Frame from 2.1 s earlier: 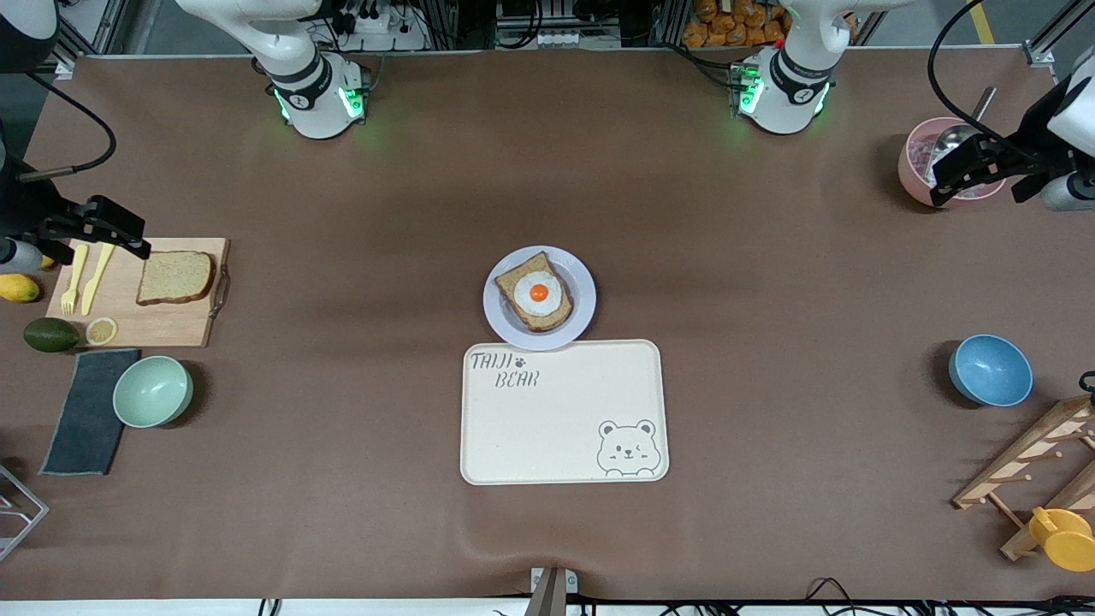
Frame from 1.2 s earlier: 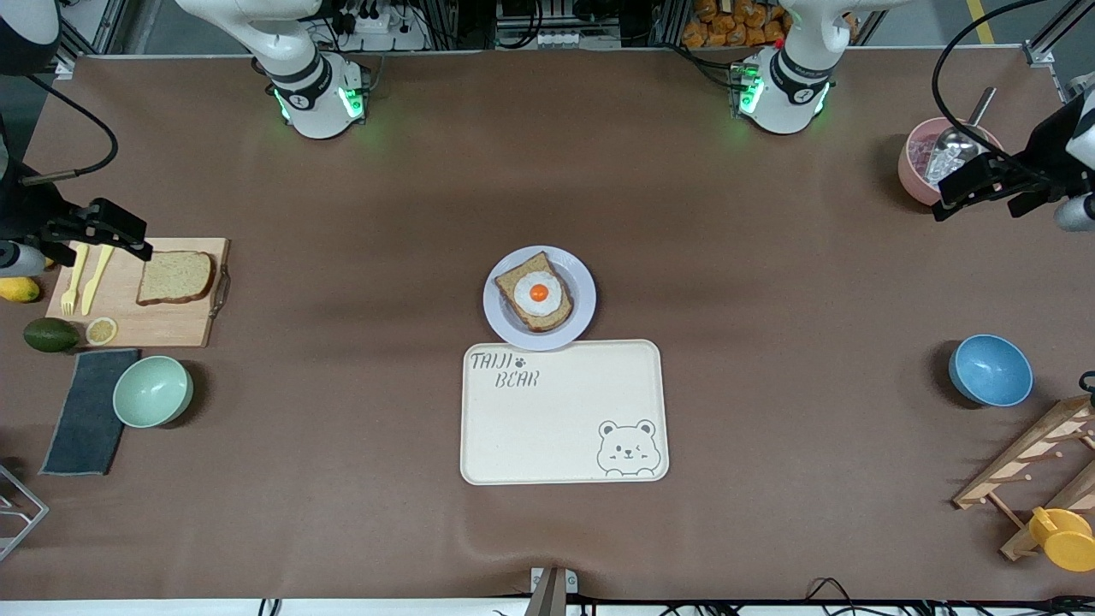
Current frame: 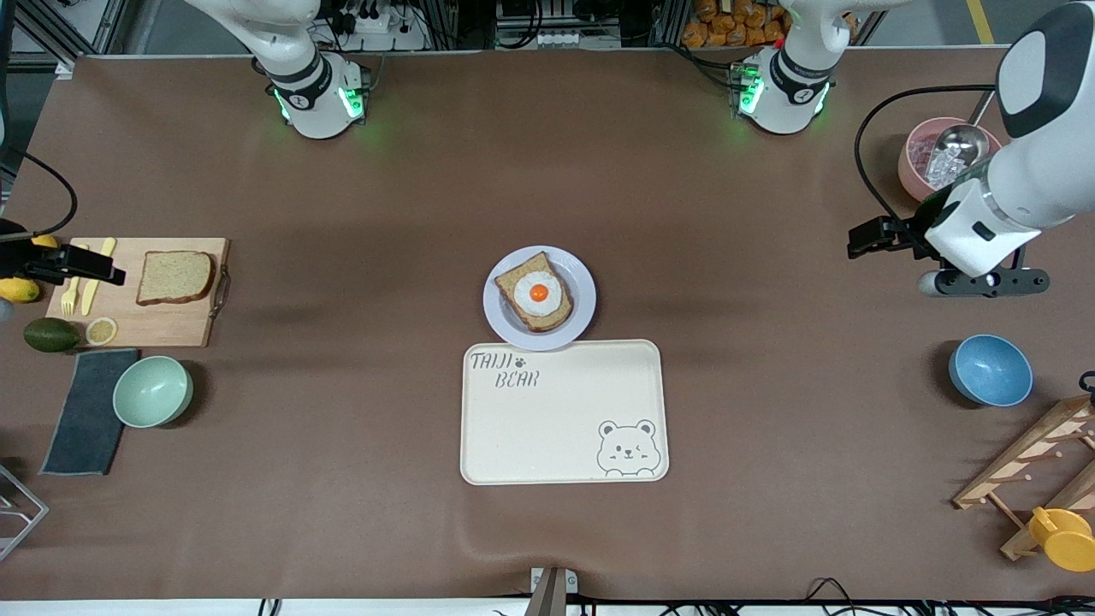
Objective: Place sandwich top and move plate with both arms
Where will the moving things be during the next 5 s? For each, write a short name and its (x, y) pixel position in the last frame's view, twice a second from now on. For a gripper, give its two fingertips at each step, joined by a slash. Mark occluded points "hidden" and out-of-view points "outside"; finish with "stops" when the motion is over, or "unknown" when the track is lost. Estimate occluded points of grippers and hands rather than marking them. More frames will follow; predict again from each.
plain bread slice: (175, 277) (175, 277) (175, 277) (175, 277) (175, 277) (175, 277) (175, 277) (175, 278) (177, 279) (187, 283) (202, 289)
robot's left gripper: (852, 253)/(912, 253) (822, 254)/(881, 257) (797, 270)/(854, 275) (777, 289)/(833, 296) (749, 299)/(804, 308) (728, 313)/(783, 323) (735, 306)/(792, 317) (755, 301)/(811, 309) (743, 294)/(796, 302) (735, 294)/(787, 300) (710, 280)/(761, 281)
robot's right gripper: (65, 278)/(121, 279) (60, 290)/(106, 287) (92, 294)/(125, 288) (110, 290)/(134, 289) (118, 286)/(139, 284) (129, 286)/(146, 283) (134, 286)/(148, 283) (139, 287)/(148, 284) (144, 286)/(145, 286) (136, 287)/(138, 286) (158, 296)/(159, 296)

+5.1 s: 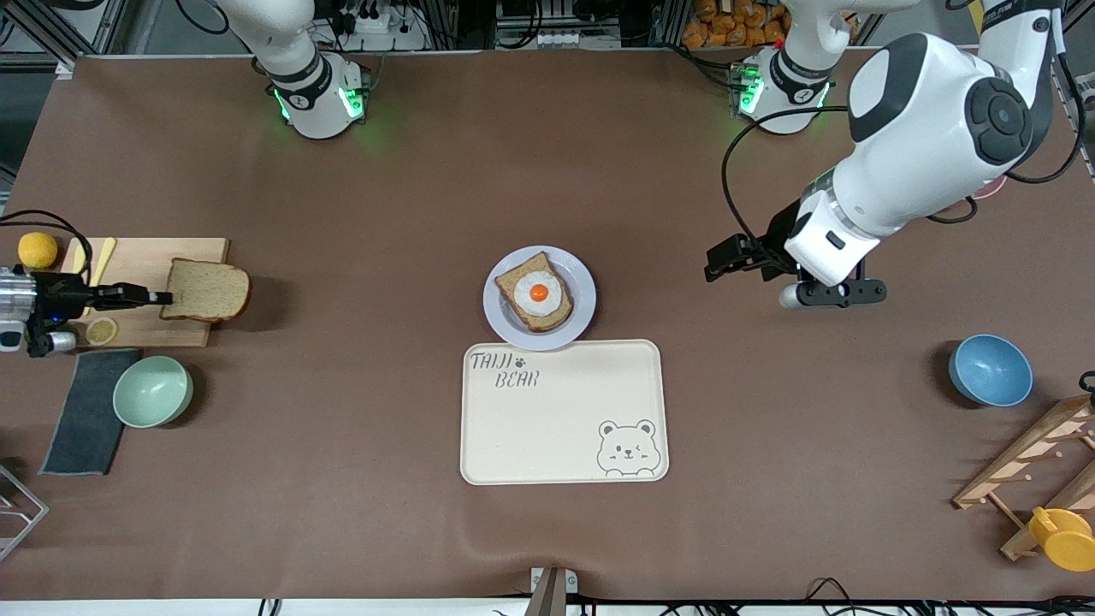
plain bread slice: (205, 291) (272, 297) (338, 304) (405, 310) (470, 306) (507, 301) (530, 296) (534, 293) (539, 290) stops
robot's left gripper: (709, 276)/(761, 275) (710, 281)/(762, 277) (713, 283)/(764, 283) (711, 288)/(762, 296) (714, 288)/(762, 299) (708, 279)/(754, 292) (723, 282)/(769, 298) (708, 279)/(754, 296) (695, 281)/(739, 299) (671, 280)/(714, 298) (650, 273)/(686, 291)
robot's right gripper: (170, 298)/(170, 298) (224, 311)/(225, 311) (293, 319)/(294, 318) (371, 316)/(372, 316) (440, 311)/(441, 311) (479, 300)/(481, 300) (497, 295)/(498, 295) (502, 292)/(503, 292) (507, 286)/(509, 286) (503, 287)/(513, 287) (482, 296)/(506, 296)

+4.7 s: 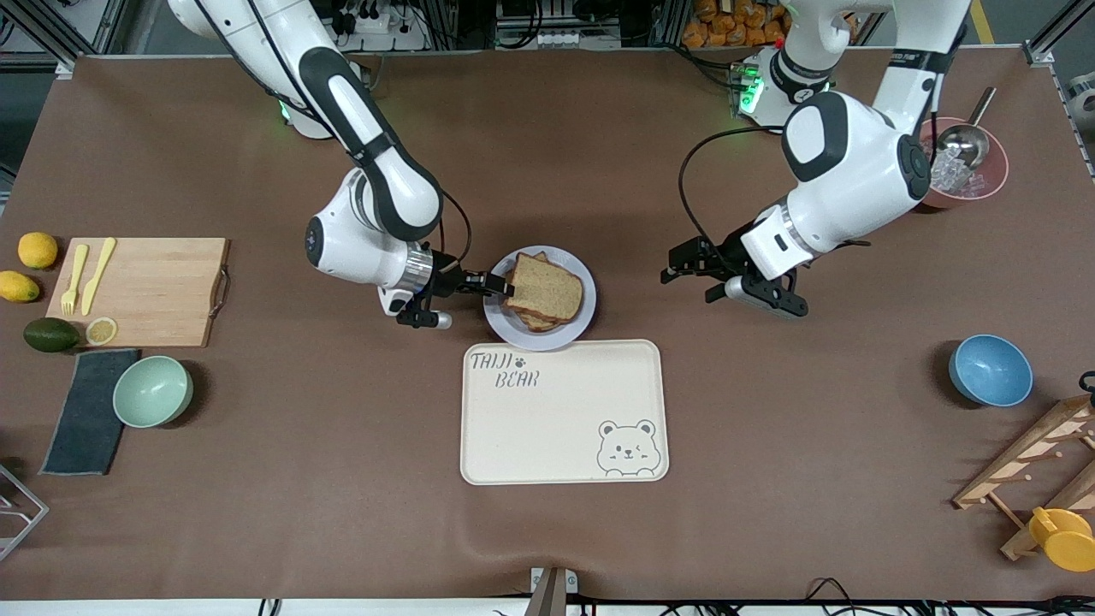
robot's left gripper: (664, 280)/(705, 297) (646, 273)/(679, 290) (634, 281)/(658, 297) (625, 281)/(647, 296) (609, 275)/(626, 291) (612, 276)/(623, 293) (605, 282)/(615, 296) (600, 292)/(608, 303) (596, 299)/(603, 308) (591, 303)/(597, 310) (587, 303)/(592, 309)
robot's right gripper: (493, 290)/(513, 290) (470, 306)/(494, 307) (395, 327)/(417, 326) (251, 336)/(282, 331) (151, 341)/(200, 332) (74, 341)/(136, 332) (32, 296)/(106, 293) (43, 267)/(116, 265) (53, 270)/(123, 268) (44, 265)/(114, 264) (45, 262)/(115, 262)

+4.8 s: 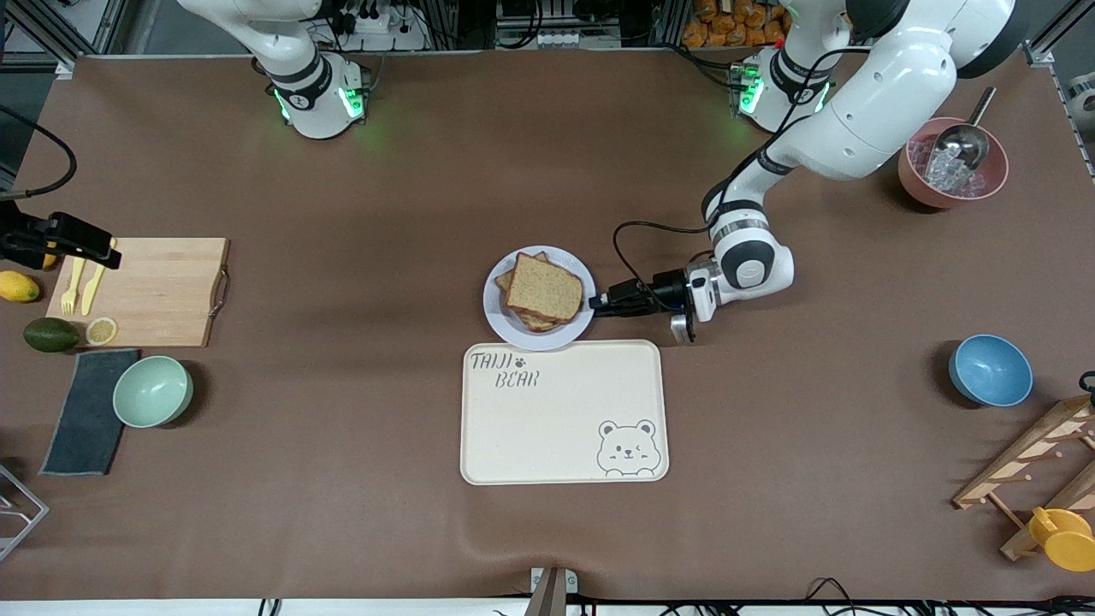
plain bread slice: (544, 289) (544, 289) (544, 289) (544, 290) (545, 293) (546, 301) (546, 315) (548, 323) (554, 338) (568, 358) (592, 376)
white round plate: (539, 298) (539, 298) (539, 298) (540, 299) (541, 301) (542, 310) (542, 323) (543, 332) (549, 348) (563, 368) (587, 386)
bread slice with fried egg: (536, 293) (536, 293) (536, 293) (536, 293) (537, 296) (537, 305) (537, 318) (538, 327) (544, 343) (558, 363) (580, 381)
robot's left gripper: (589, 304)/(595, 311) (585, 301)/(589, 307) (584, 302)/(587, 306) (584, 304)/(586, 306) (585, 304)/(585, 305) (589, 316)/(589, 317) (590, 325)/(591, 325) (596, 334)/(596, 335) (604, 347)/(604, 348) (615, 367)/(615, 367) (645, 383)/(645, 383)

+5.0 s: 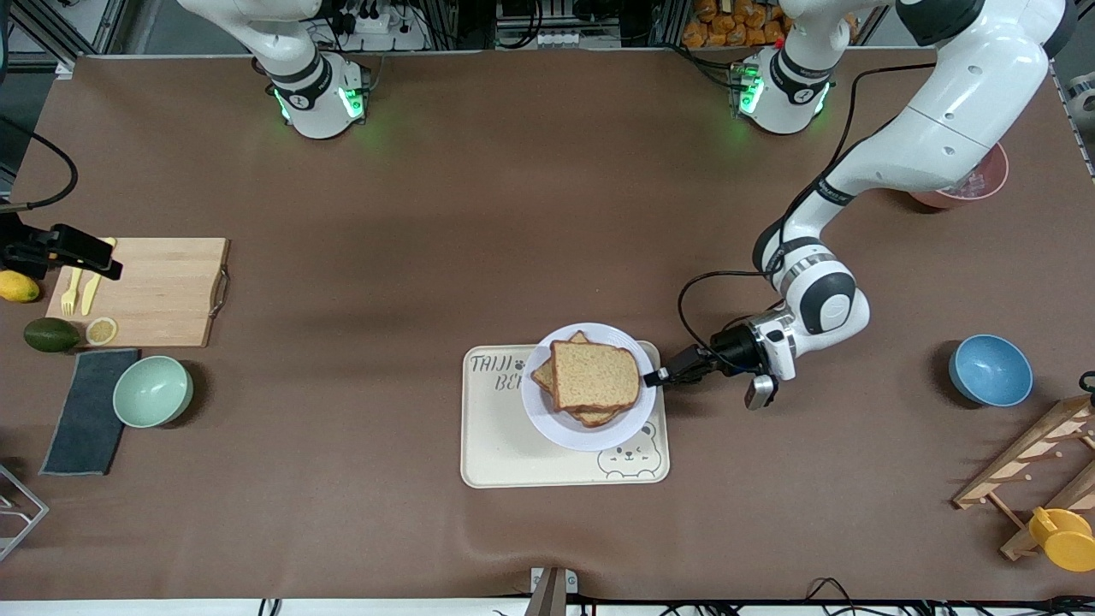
robot's left gripper: (646, 383)/(646, 384) (656, 389)/(656, 390) (649, 396)/(649, 396) (644, 395)/(644, 396) (637, 392)/(637, 393) (646, 391)/(647, 396) (653, 393)/(652, 396) (656, 396)/(654, 396) (660, 395)/(658, 393) (670, 390)/(674, 383) (730, 369)/(747, 364)

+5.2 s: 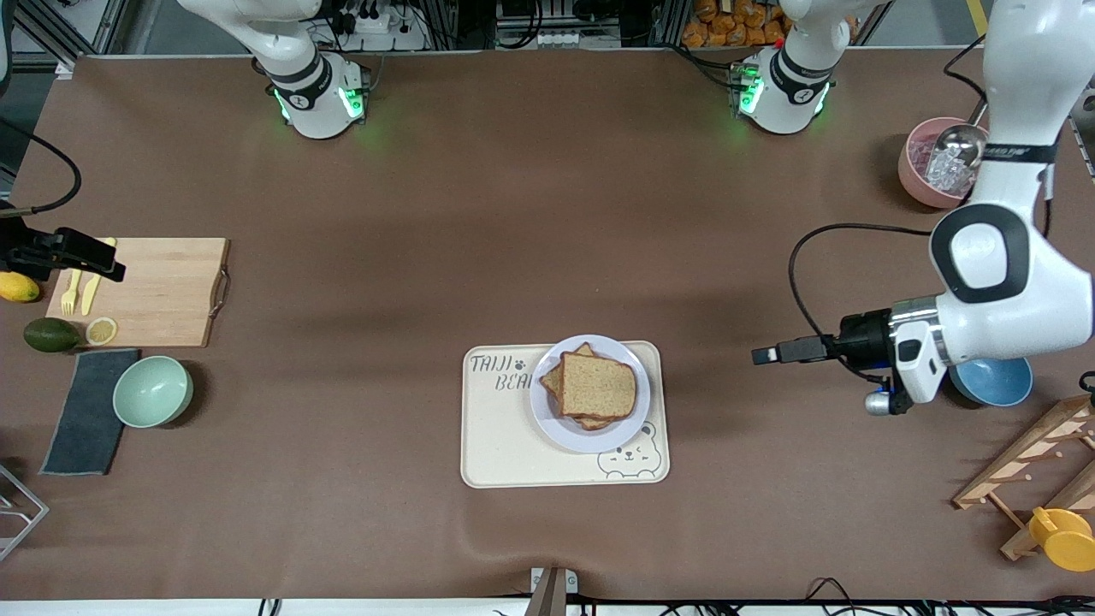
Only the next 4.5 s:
robot's left gripper: (755, 358)/(778, 355) (796, 330)/(837, 335) (864, 301)/(925, 305) (912, 266)/(983, 266) (950, 255)/(1022, 250) (975, 229)/(1052, 221) (960, 222)/(1035, 213) (946, 221)/(1021, 214) stops

